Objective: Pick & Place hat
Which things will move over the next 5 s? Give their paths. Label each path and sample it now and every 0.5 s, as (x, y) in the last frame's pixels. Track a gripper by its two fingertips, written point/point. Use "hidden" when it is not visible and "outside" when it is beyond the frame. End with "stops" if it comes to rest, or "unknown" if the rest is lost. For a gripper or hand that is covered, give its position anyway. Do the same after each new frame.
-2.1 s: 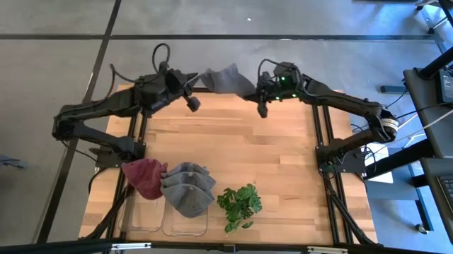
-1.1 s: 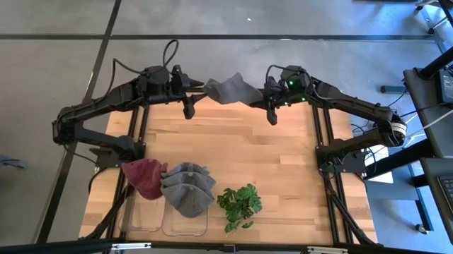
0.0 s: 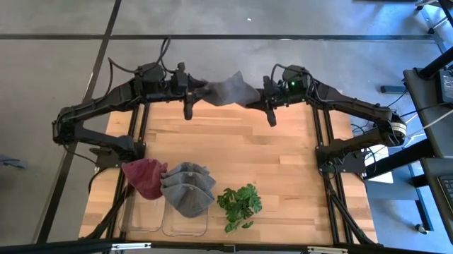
gray fabric hat: (229, 90) (217, 96) (206, 101) (199, 113) (206, 152) (192, 190) (188, 210) (188, 202) (187, 204) stops
robot's left gripper: (210, 85)/(211, 92) (211, 89)/(212, 90) (210, 91)/(210, 93) (200, 99)/(200, 100) (189, 147)/(188, 148) (183, 191)/(183, 192) (182, 217)/(182, 218) (183, 215)/(183, 217) (188, 216)/(188, 217) (182, 213)/(182, 215) (189, 197)/(189, 198)
robot's right gripper: (246, 105)/(246, 105) (246, 105)/(246, 105) (246, 104)/(247, 98) (255, 88)/(258, 81) (248, 97)/(251, 92) (247, 98)/(251, 93) (252, 107)/(255, 102) (249, 114)/(252, 109) (250, 118)/(253, 114) stops

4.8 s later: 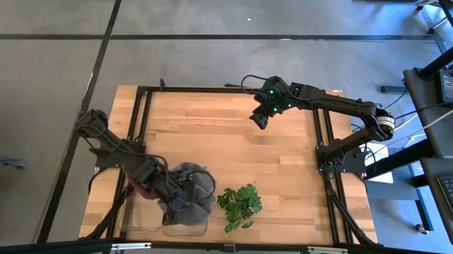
robot's left gripper: (187, 205)/(186, 206) (185, 194)/(185, 196) (188, 191)/(187, 194) (185, 193)/(185, 195) (186, 193)/(186, 198) (185, 184)/(185, 192) (185, 145)/(185, 153) (177, 129)/(177, 136) (174, 123)/(174, 129) (175, 118)/(176, 124) (169, 116)/(170, 122)
robot's right gripper: (250, 118)/(253, 113) (250, 117)/(254, 113) (250, 117)/(254, 113) (250, 117)/(254, 113) (251, 117)/(254, 113) (251, 117)/(254, 113) (247, 119)/(250, 114) (256, 125)/(256, 118) (270, 131)/(269, 125) (276, 132)/(275, 126) (282, 132)/(282, 126)

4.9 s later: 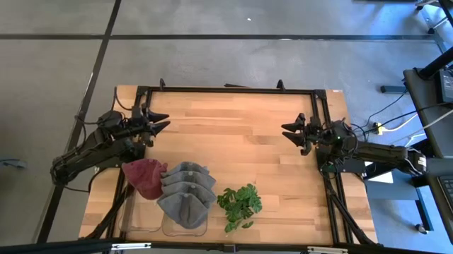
robot's left gripper: (170, 116)/(171, 122) (174, 119)/(175, 125) stops

